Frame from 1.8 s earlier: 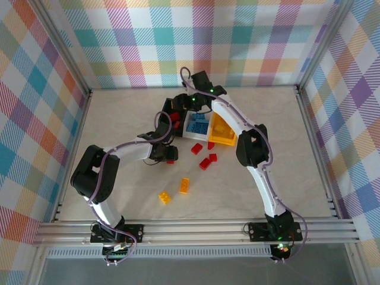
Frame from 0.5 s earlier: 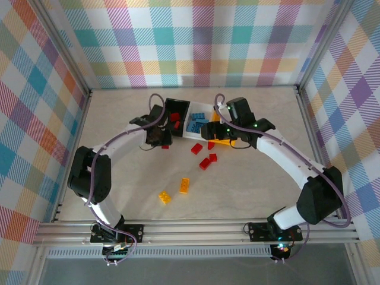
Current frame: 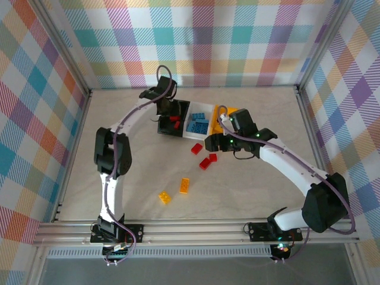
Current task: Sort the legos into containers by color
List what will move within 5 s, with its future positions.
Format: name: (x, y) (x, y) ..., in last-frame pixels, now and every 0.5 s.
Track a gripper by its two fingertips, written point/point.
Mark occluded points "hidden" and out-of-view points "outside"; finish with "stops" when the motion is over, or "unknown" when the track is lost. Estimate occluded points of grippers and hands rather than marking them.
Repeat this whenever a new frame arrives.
red lego brick: (205, 163) hidden (205, 163) hidden hidden hidden hidden hidden (173, 118) stops
robot's left gripper: (170, 112)/(176, 111) (166, 117)/(177, 117) (154, 131)/(167, 129) (149, 150)/(162, 149) (148, 153)/(162, 152) (146, 160)/(160, 159) (147, 180)/(162, 176) (148, 198)/(164, 194) (153, 197)/(169, 193) (153, 197)/(161, 196) (152, 193)/(157, 192)
robot's right gripper: (205, 145)/(216, 144) (202, 164)/(215, 163) (195, 167)/(210, 166) (201, 164)/(211, 163) (201, 160)/(208, 160) (174, 121)/(181, 120) (169, 114)/(179, 112) (177, 130)/(189, 127) (187, 174)/(200, 169) (183, 187)/(198, 182) (178, 186)/(192, 182)

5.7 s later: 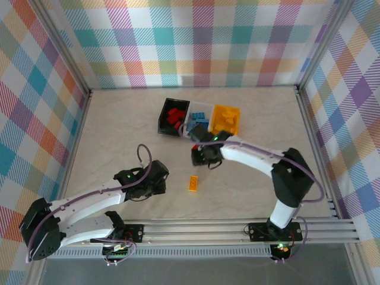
long yellow lego brick: (193, 183) (193, 183) (193, 183) (193, 183) (193, 183) (193, 183) (195, 182) hidden (216, 122) stops
robot's left gripper: (156, 185)/(161, 184) (176, 166)/(181, 166) (220, 124)/(225, 125) (217, 125)/(228, 127) (165, 117)/(181, 117) (144, 144)/(161, 144) (143, 157)/(159, 156) (160, 162)/(174, 161) (185, 151)/(198, 153) (193, 148)/(203, 151) (195, 149)/(200, 150)
robot's right gripper: (197, 161)/(205, 160) (210, 145)/(221, 145) (237, 166)/(249, 168) (222, 179)/(235, 179) (190, 182)/(205, 178) (186, 182)/(199, 179) (192, 179)/(198, 177) (211, 127)/(217, 127) (208, 115)/(219, 115) (216, 120)/(227, 122) (217, 149)/(231, 150)

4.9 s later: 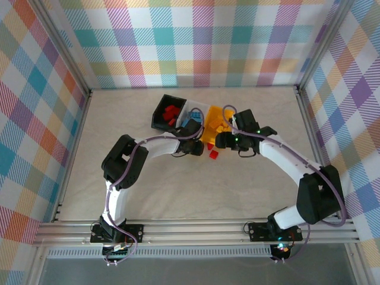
small red lego brick: (214, 154) (214, 154) hidden (213, 156) hidden hidden hidden hidden (170, 109) stops
robot's left gripper: (195, 149)/(200, 150) (184, 150)/(190, 151) (162, 118)/(167, 118) (164, 116)/(171, 116) (161, 117)/(174, 117) (153, 113)/(169, 112) (134, 142)/(151, 137) (132, 150)/(150, 144) (146, 157)/(164, 156) (171, 165)/(188, 168) (199, 160)/(214, 164)
robot's right gripper: (218, 143)/(231, 144) (215, 164)/(229, 163) (209, 159)/(223, 158) (209, 156)/(221, 154) (210, 155)/(218, 154) (204, 153)/(212, 151) (172, 115)/(180, 113) (164, 115)/(175, 111) (168, 109)/(182, 105) (210, 141)/(225, 139) (222, 157)/(237, 157)

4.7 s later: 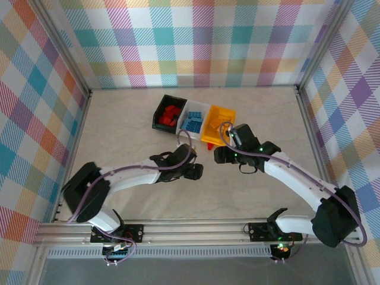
small red lego brick: (210, 146) hidden hidden hidden hidden hidden hidden hidden hidden (167, 115) (167, 115)
robot's left gripper: (182, 166)/(199, 170) (204, 156)/(219, 161) (206, 147)/(220, 152) (207, 143)/(219, 148) (207, 143)/(213, 146) (203, 147)/(208, 149) (194, 157)/(198, 159) (174, 129)/(179, 129) (169, 105)/(174, 106) (164, 107)/(177, 108) (141, 107)/(159, 105)
robot's right gripper: (218, 155)/(232, 154) (223, 156)/(237, 157) (227, 156)/(241, 157) (226, 156)/(240, 158) (226, 156)/(240, 158) (226, 159)/(240, 161) (225, 160)/(239, 161) (224, 159)/(237, 161) (225, 159)/(238, 161) (232, 151)/(247, 152) (246, 143)/(263, 143)

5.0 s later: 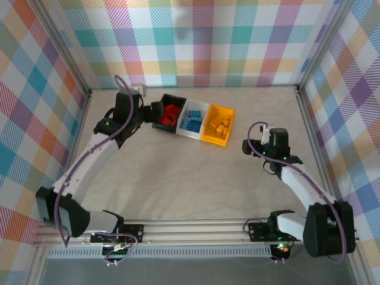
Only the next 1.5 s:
robot's left gripper: (140, 107)/(158, 106) (117, 131)/(140, 129) (121, 144)/(143, 145) (121, 142)/(141, 142)

